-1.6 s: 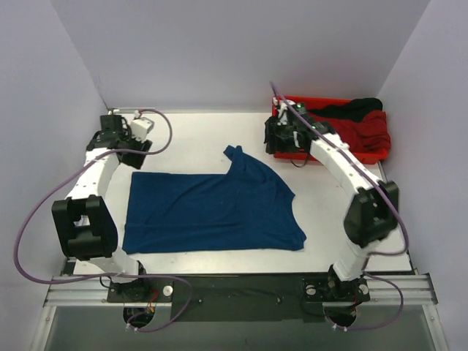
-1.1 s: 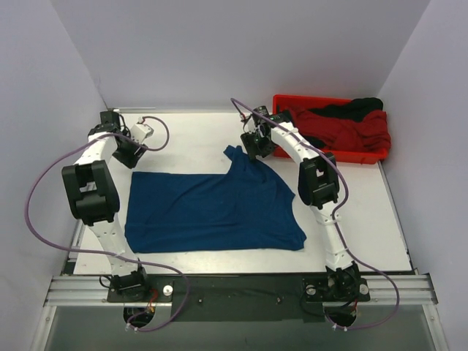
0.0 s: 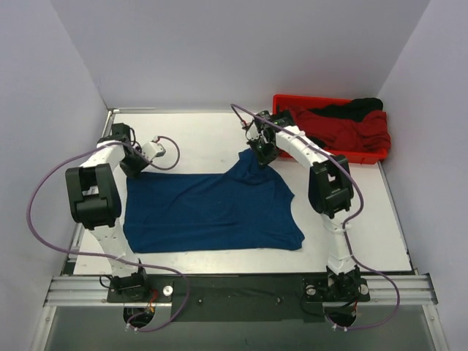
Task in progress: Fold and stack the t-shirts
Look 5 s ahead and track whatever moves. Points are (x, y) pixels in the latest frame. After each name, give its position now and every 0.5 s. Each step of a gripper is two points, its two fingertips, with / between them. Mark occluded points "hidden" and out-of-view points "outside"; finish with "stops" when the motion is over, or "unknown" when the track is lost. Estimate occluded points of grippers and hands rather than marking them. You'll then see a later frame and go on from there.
blue t-shirt: (214, 208) (213, 216) (213, 222) (212, 222) stops
robot's left gripper: (136, 177)/(136, 177) (132, 194)/(132, 194) (128, 206)/(128, 206) (127, 201)/(127, 201) (125, 212)/(130, 221) (131, 196)/(133, 199) (135, 217)/(136, 217) (146, 192)/(150, 196) (220, 191)/(224, 195) (231, 201)/(234, 204) (233, 207)/(233, 207)
robot's right gripper: (260, 167)/(260, 167) (275, 197)/(275, 197) (284, 209)/(284, 209) (284, 209)/(284, 209) (284, 217)/(288, 217) (248, 190)/(248, 190) (219, 214)/(219, 214) (232, 216)/(236, 213) (280, 210)/(286, 211) (277, 209)/(282, 210) (278, 209)/(278, 209)

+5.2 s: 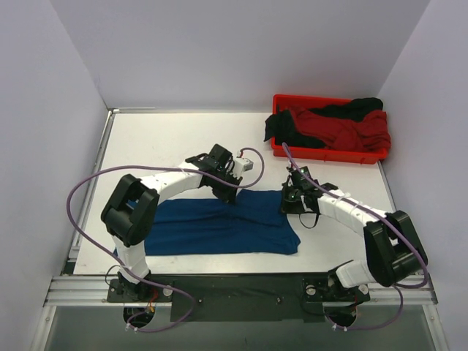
blue t-shirt: (211, 225) (209, 227) (209, 228) (209, 229) (210, 230) (210, 230) (210, 230) (209, 227) (209, 227) (208, 225) (196, 215)
robot's left gripper: (234, 203)/(234, 203) (231, 217)/(231, 217) (230, 226)/(230, 226) (230, 222)/(233, 227) (232, 225)/(232, 225) (225, 224)/(230, 233) (235, 213)/(237, 216) (233, 213)/(237, 222) (135, 181)/(146, 185) (124, 199)/(138, 209) (128, 205)/(129, 206)
robot's right gripper: (280, 212)/(280, 212) (280, 217)/(280, 217) (278, 229)/(282, 229) (277, 230)/(282, 230) (280, 235)/(280, 235) (282, 236)/(288, 237) (276, 208)/(276, 208) (277, 206)/(277, 206) (280, 188)/(283, 188) (288, 242)/(301, 242) (282, 221)/(282, 221)

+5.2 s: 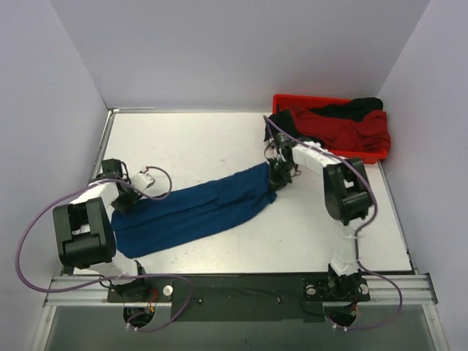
blue t-shirt: (191, 211) (189, 198) (193, 193) (195, 193) (195, 194) (195, 194) (198, 195) (208, 198) (216, 199) stops
robot's left gripper: (119, 208)/(126, 213) (111, 216)/(125, 231) (124, 214)/(136, 226) (139, 226)/(146, 234) (116, 212)/(134, 224) (112, 209)/(131, 221) (113, 209)/(132, 220) (149, 195)/(162, 209) (171, 204)/(170, 228) (175, 240)/(162, 260) (184, 244)/(171, 262)
robot's right gripper: (271, 191)/(271, 191) (258, 158)/(258, 158) (257, 142)/(257, 142) (251, 130)/(270, 128) (203, 204)/(208, 183) (176, 252)/(173, 240) (173, 264)/(172, 259) (207, 267)/(207, 267) (226, 288)/(225, 272) (229, 289)/(226, 270) (244, 276)/(239, 257)

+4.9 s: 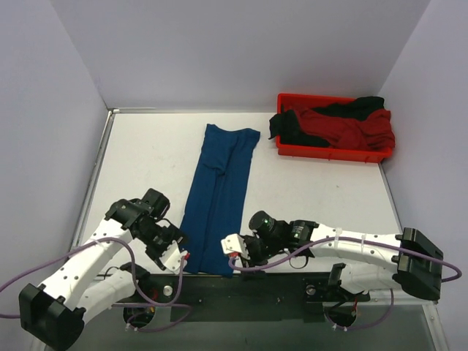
blue t-shirt: (217, 200) (217, 200) (217, 200) (217, 200) (217, 200) (219, 195) (222, 182) (222, 176) stops
robot's left gripper: (183, 243)/(170, 259) (183, 245)/(174, 266) (183, 248)/(171, 266) (180, 251)/(163, 265) (179, 258)/(170, 265) (177, 257)/(177, 257) (200, 206)/(200, 206) (203, 173)/(203, 173) (202, 167)/(202, 167) (192, 151)/(200, 163) (199, 191)/(198, 205)
robot's right gripper: (242, 278)/(237, 259) (260, 270)/(253, 249) (250, 264)/(243, 246) (238, 285)/(226, 272) (234, 279)/(226, 270) (228, 272)/(228, 272) (228, 216)/(228, 216) (237, 181)/(237, 181) (241, 175)/(241, 175) (250, 167)/(256, 167) (232, 214)/(236, 205)

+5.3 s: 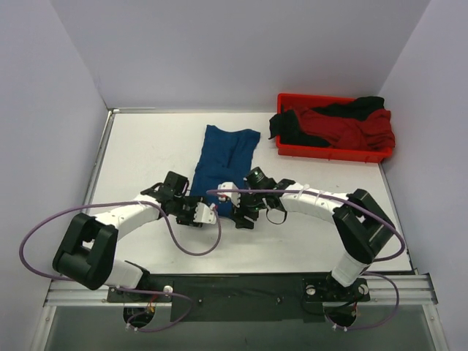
blue t-shirt: (222, 173) (223, 174) (223, 175) (223, 189) (222, 203) (222, 216) (221, 215) (220, 214) (221, 213) stops
robot's left gripper: (199, 208)/(197, 221) (196, 204)/(194, 215) (192, 210)/(192, 210) (191, 233)/(191, 233) (191, 209)/(191, 209) (200, 186)/(200, 186) (203, 179)/(204, 182) (203, 172)/(204, 174) (197, 187)/(198, 188) (183, 179)/(197, 183) (182, 208)/(198, 205)
robot's right gripper: (236, 226)/(238, 213) (237, 220)/(237, 216) (238, 220)/(238, 220) (248, 240)/(248, 240) (242, 204)/(242, 204) (250, 192)/(250, 192) (252, 193)/(253, 192) (251, 187)/(252, 186) (246, 198)/(246, 198) (250, 192)/(261, 192) (243, 210)/(253, 213)

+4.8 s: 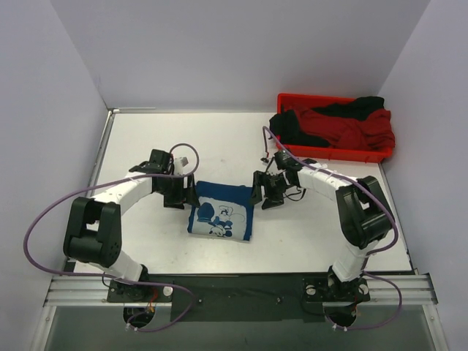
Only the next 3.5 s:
blue t-shirt: (222, 211) (222, 211) (263, 220) (309, 232) (349, 241) (363, 241) (364, 241) (372, 243)
robot's left gripper: (183, 208)/(200, 205) (181, 205)/(196, 202) (169, 191)/(186, 189) (165, 185)/(182, 184) (164, 183)/(181, 183) (161, 183)/(179, 183) (162, 183)/(179, 184) (153, 189)/(175, 196)
robot's right gripper: (249, 206)/(260, 208) (245, 213)/(245, 213) (279, 215)/(279, 215) (341, 237)/(341, 237) (382, 244)/(382, 244) (397, 243)/(412, 239) (364, 179)/(382, 178) (287, 194)/(309, 184)

